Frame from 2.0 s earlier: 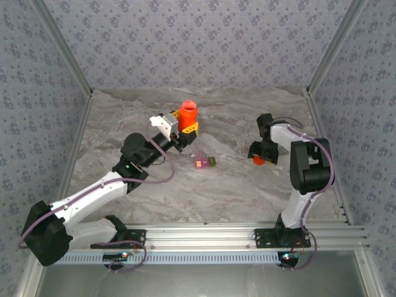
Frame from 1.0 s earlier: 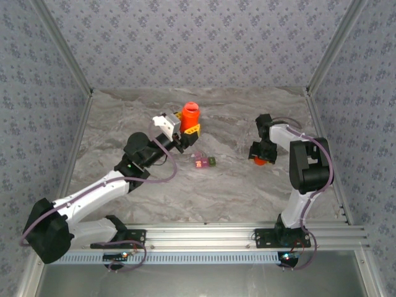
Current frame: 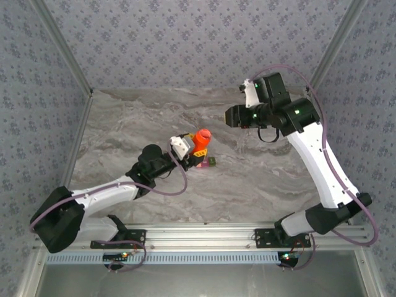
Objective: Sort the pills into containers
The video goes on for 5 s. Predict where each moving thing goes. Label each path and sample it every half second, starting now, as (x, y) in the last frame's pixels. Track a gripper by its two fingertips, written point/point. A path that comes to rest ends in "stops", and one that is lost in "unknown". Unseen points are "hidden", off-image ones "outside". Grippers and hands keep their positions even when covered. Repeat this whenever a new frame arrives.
orange pill bottle: (200, 142) (204, 145) (205, 147) (206, 148) (207, 149) (207, 148) (207, 147) stops
orange bottle cap: hidden (222, 135) (213, 139) (212, 141) (213, 142) (212, 141) (212, 139) stops
robot's left gripper: (199, 138)/(206, 149) (202, 143)/(208, 153) (204, 144)/(210, 154) (204, 146)/(210, 157) (205, 145)/(211, 157) (204, 147)/(210, 158) (204, 142)/(211, 153) stops
robot's right gripper: (228, 119)/(238, 118) (217, 136)/(226, 134) (210, 140)/(219, 137) (208, 144)/(217, 141) (211, 145)/(219, 142) (208, 147)/(217, 145) (202, 143)/(216, 142) (214, 130)/(228, 133) (212, 134)/(227, 130) (207, 137)/(221, 132) (209, 138)/(217, 136)

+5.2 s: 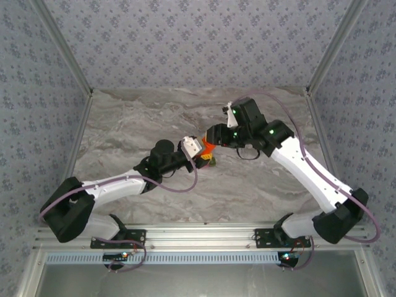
orange pill bottle: (207, 145) (208, 142) (207, 143) (207, 143) (207, 144) (206, 143) (204, 140) stops
orange bottle cap: (210, 138) (212, 135) (212, 136) (211, 136) (211, 136) (210, 136) (208, 132) stops
robot's left gripper: (205, 143)/(211, 153) (206, 140)/(212, 150) (206, 139)/(212, 150) (206, 140)/(212, 150) (205, 141)/(211, 152) (204, 140)/(211, 150) stops
robot's right gripper: (207, 138)/(217, 140) (229, 117)/(242, 122) (209, 131)/(221, 127) (207, 136)/(218, 131) (207, 138)/(215, 136) (219, 126)/(232, 132) (212, 130)/(225, 125) (205, 137)/(216, 130) (204, 136)/(212, 134) (212, 126)/(228, 130) (206, 129)/(219, 122)

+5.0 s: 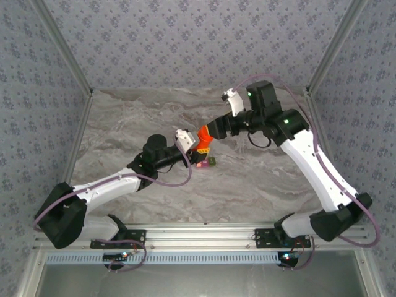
robot's right gripper: (207, 128)/(220, 120) (202, 136)/(213, 127) (201, 136)/(210, 133) (212, 127)/(228, 129) (204, 133)/(216, 125) (206, 134)/(214, 129) (200, 127)/(215, 132) (205, 124)/(219, 118) (203, 133)/(211, 128) (198, 130)/(209, 133) (216, 115)/(231, 114)

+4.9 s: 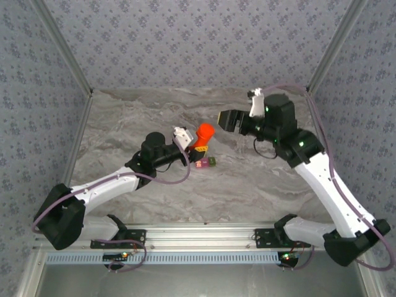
robot's left gripper: (200, 136)/(207, 146) (202, 136)/(208, 146) (201, 137)/(208, 147) (196, 137)/(203, 145) (200, 135)/(207, 145) (202, 138)/(208, 148) (203, 139)/(208, 150) (202, 139)/(208, 150) (198, 144)/(204, 154) (194, 137)/(201, 146) (199, 134)/(205, 144)
robot's right gripper: (218, 117)/(233, 119) (202, 132)/(213, 125) (202, 132)/(211, 129) (198, 124)/(207, 129) (212, 116)/(228, 121) (204, 128)/(218, 122) (205, 137)/(216, 129) (206, 136)/(213, 132) (200, 139)/(208, 138) (196, 126)/(203, 132) (217, 120)/(230, 123)

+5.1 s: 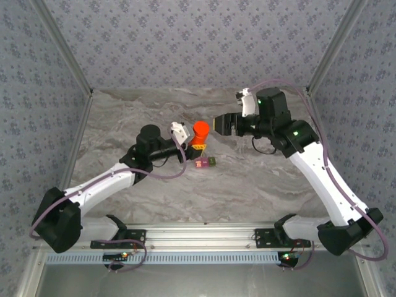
robot's right gripper: (214, 123)/(228, 122) (202, 136)/(213, 125) (199, 139)/(207, 131) (198, 136)/(207, 133) (197, 131)/(215, 134) (206, 134)/(219, 126) (202, 135)/(213, 127) (201, 137)/(210, 129) (202, 137)/(208, 132) (196, 133)/(205, 134) (212, 125)/(228, 123)

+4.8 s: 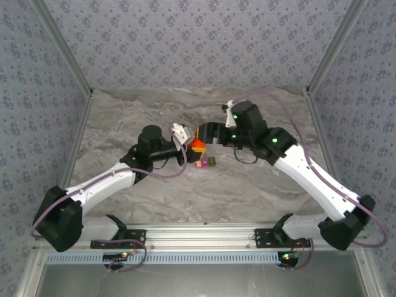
orange pill bottle: (197, 140) (200, 139) (202, 141) (198, 140) (197, 128) (200, 136) (201, 139) (202, 139) (197, 136) (200, 138) (204, 140)
orange bottle cap: (201, 132) (205, 131) (207, 133) (202, 132) (202, 121) (207, 129) (208, 132) (209, 132) (202, 128) (206, 130) (209, 132)
robot's left gripper: (200, 138)/(205, 148) (202, 139)/(206, 150) (205, 141)/(208, 152) (199, 141)/(204, 150) (196, 130)/(204, 138) (199, 136)/(204, 146) (203, 140)/(206, 150) (203, 140)/(206, 150) (197, 138)/(202, 147) (199, 136)/(205, 145) (203, 141)/(207, 151)
robot's right gripper: (200, 133)/(218, 135) (204, 133)/(216, 124) (205, 136)/(211, 130) (199, 134)/(208, 133) (200, 125)/(214, 132) (218, 116)/(231, 115) (205, 134)/(216, 127) (207, 136)/(212, 132) (198, 131)/(206, 132) (202, 125)/(217, 131) (212, 126)/(224, 121)

